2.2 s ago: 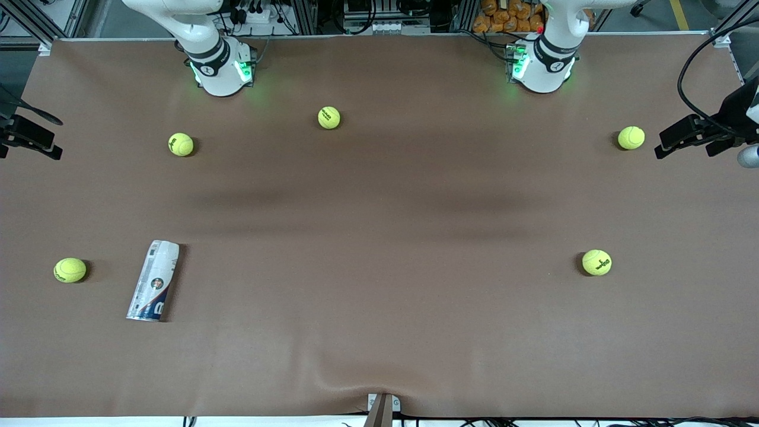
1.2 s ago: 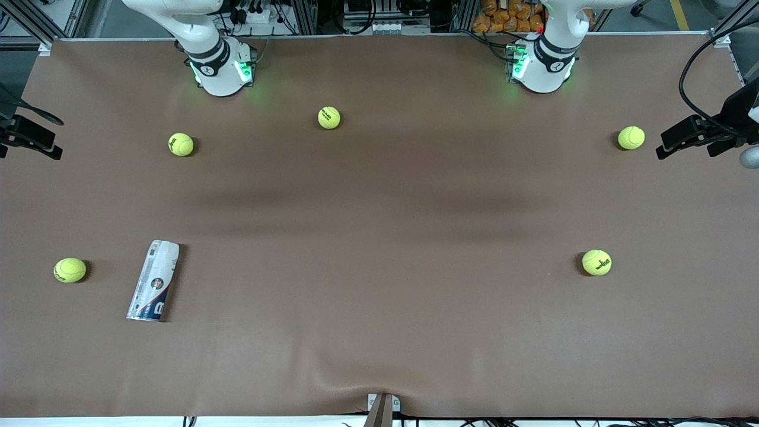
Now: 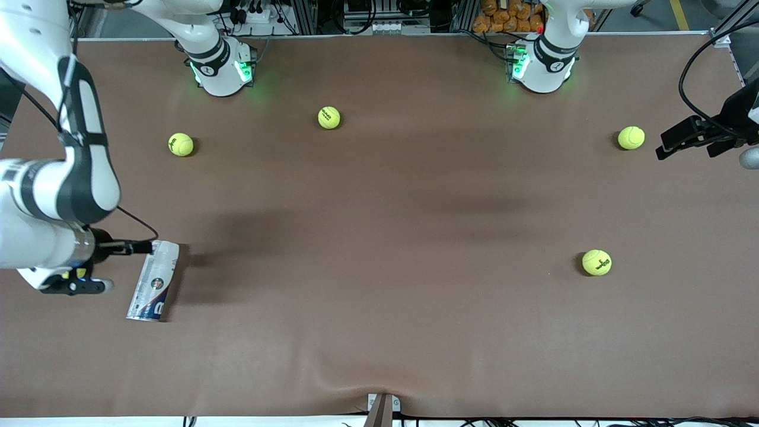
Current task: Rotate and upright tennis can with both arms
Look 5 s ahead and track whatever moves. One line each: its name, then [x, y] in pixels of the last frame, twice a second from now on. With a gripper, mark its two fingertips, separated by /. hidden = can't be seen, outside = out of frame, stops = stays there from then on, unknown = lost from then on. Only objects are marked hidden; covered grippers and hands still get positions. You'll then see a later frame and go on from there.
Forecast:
white and blue tennis ball can: [154, 280] [154, 280] [154, 280] [154, 280] [157, 281] [155, 289] [184, 291] [273, 266] [353, 238] [366, 237] [371, 242]
robot's left gripper: [660, 156]/[707, 153] [660, 156]/[707, 153] [660, 158]/[707, 154] [660, 158]/[707, 154] [661, 158]/[708, 154] [661, 158]/[708, 154] [661, 158]/[707, 154] [661, 159]/[707, 155] [659, 161]/[705, 157] [654, 166]/[699, 162] [650, 168]/[695, 165]
robot's right gripper: [111, 248]/[147, 248] [117, 275]/[152, 276] [129, 274]/[161, 275] [141, 274]/[171, 276] [147, 274]/[177, 276] [146, 287]/[170, 287] [163, 296]/[188, 288] [262, 267]/[284, 251] [338, 246]/[351, 225] [359, 253]/[363, 232] [368, 258]/[369, 238]

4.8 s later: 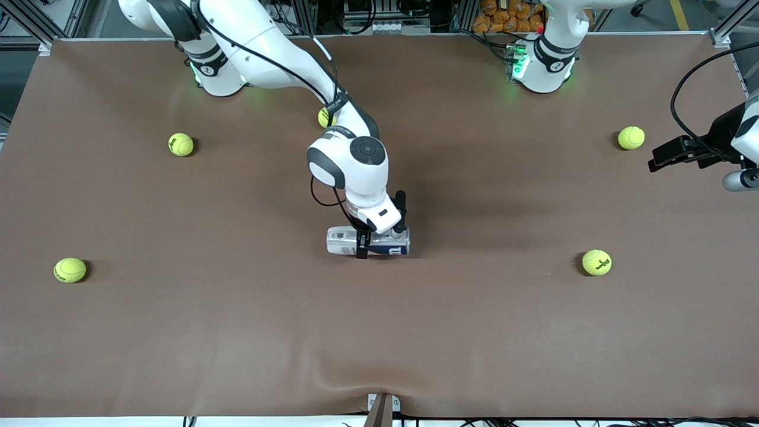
robot's left gripper: [652, 168]/[697, 164] [645, 170]/[690, 167] [638, 176]/[681, 173] [605, 181]/[643, 180] [558, 198]/[584, 197] [524, 222]/[540, 217] [488, 233]/[502, 229] [453, 242]/[467, 240] [422, 244]/[436, 243] [411, 242]/[424, 241] [402, 244]/[412, 244]
robot's right gripper: [362, 257]/[365, 236] [370, 260]/[370, 238] [372, 261]/[374, 235] [364, 243]/[380, 216] [259, 270]/[293, 246] [123, 238]/[167, 223] [29, 184]/[76, 178] [20, 154]/[65, 152] [32, 143]/[80, 141] [21, 140]/[71, 138] [19, 139]/[69, 138]

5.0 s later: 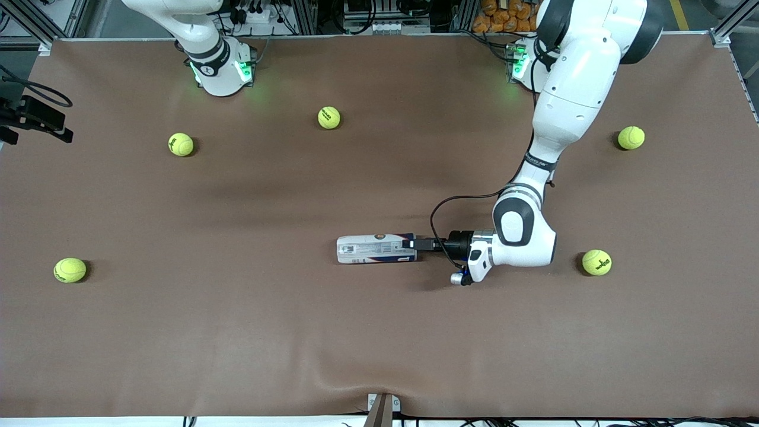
white and blue tennis ball can: [377, 248] [374, 246] [370, 245] [367, 243] [374, 229] [379, 214] [389, 191] [391, 178] stops
robot's left gripper: [402, 244]/[412, 244] [403, 246]/[407, 246] [400, 247]/[401, 247] [385, 242]/[386, 242] [378, 229]/[380, 229] [368, 213]/[371, 212] [387, 180]/[390, 179] [373, 167]/[375, 166] [376, 171]/[378, 171] stops

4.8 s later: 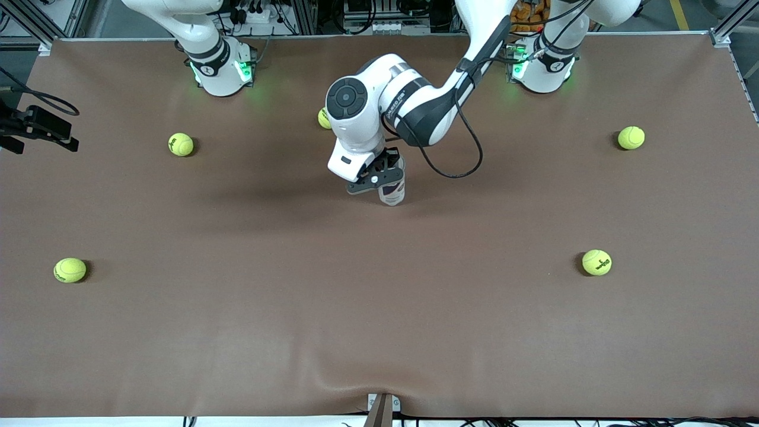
robot's left gripper: [375, 171]/[377, 171] [363, 174]/[386, 168] [358, 170]/[394, 160] [388, 183]/[427, 174] [466, 193]/[512, 188] [600, 209]/[651, 212] [667, 192]/[721, 197] [669, 166]/[721, 171] [670, 154]/[722, 159] [672, 143]/[725, 148] [671, 147]/[724, 149]

